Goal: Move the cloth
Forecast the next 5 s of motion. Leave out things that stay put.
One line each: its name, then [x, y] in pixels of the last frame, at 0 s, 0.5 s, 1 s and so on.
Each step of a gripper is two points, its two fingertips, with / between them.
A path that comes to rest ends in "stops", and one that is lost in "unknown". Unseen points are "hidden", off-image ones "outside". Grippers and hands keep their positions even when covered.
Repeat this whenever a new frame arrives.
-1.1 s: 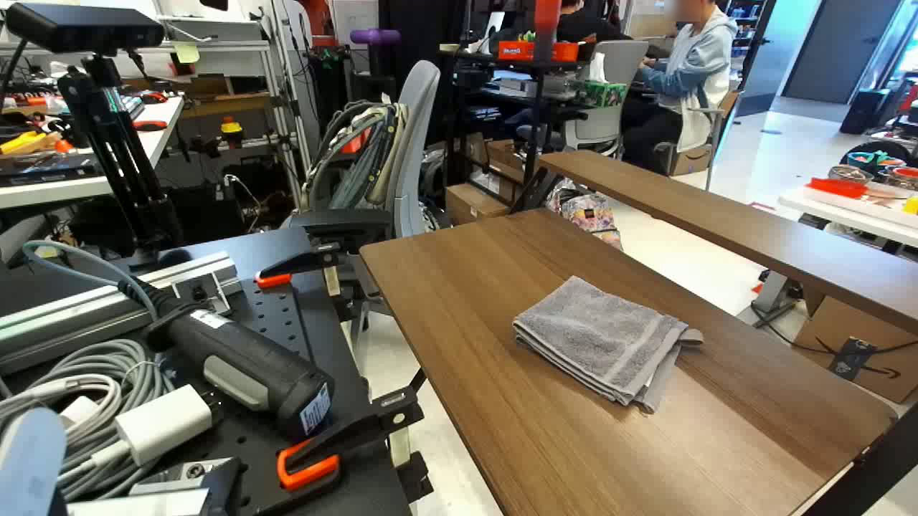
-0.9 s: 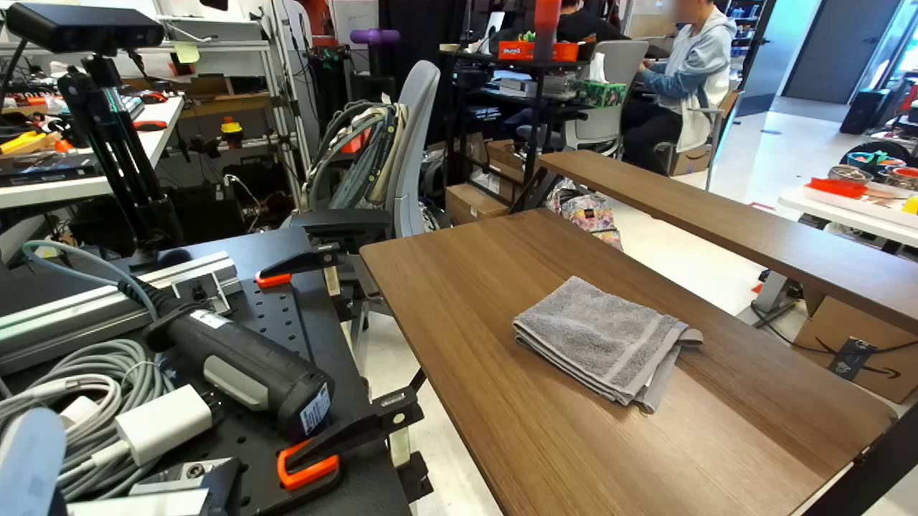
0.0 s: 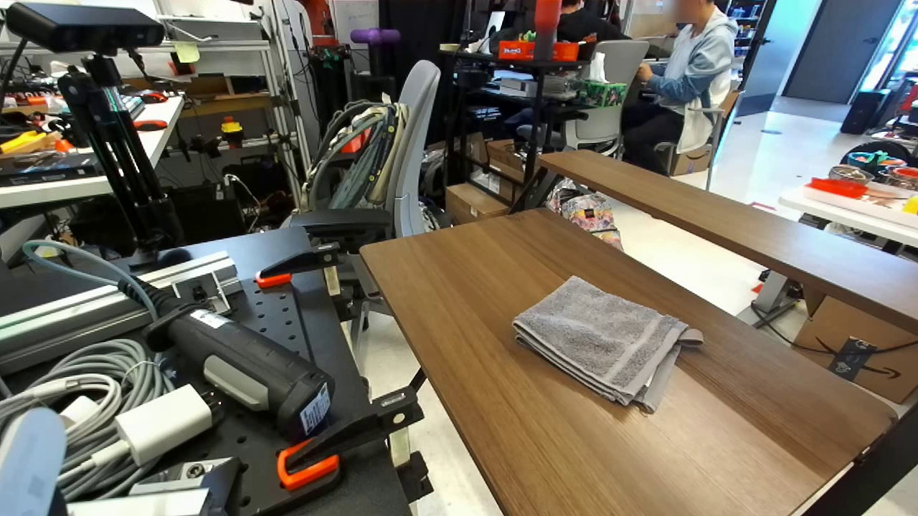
folded gray cloth: [604, 340] [604, 340] [604, 340] [604, 340] [604, 340] [604, 340] [603, 340] [590, 331] [555, 314] [519, 304] [483, 300]
black robot gripper: outside outside [546, 146]/[552, 130] [580, 215]/[581, 193] [613, 285]/[610, 255] [628, 336]/[622, 301] [604, 350]/[600, 314] [581, 351]/[577, 316] [548, 340]/[543, 307] [514, 332]/[509, 299] [482, 324]/[476, 292]

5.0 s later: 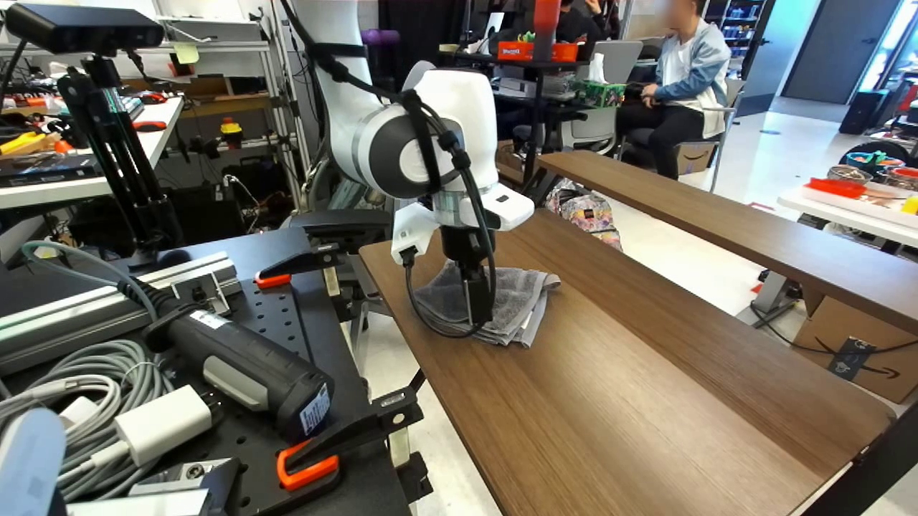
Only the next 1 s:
black robot gripper: [482, 324]/[476, 292] [466, 317]/[460, 287] [466, 304]/[459, 274]

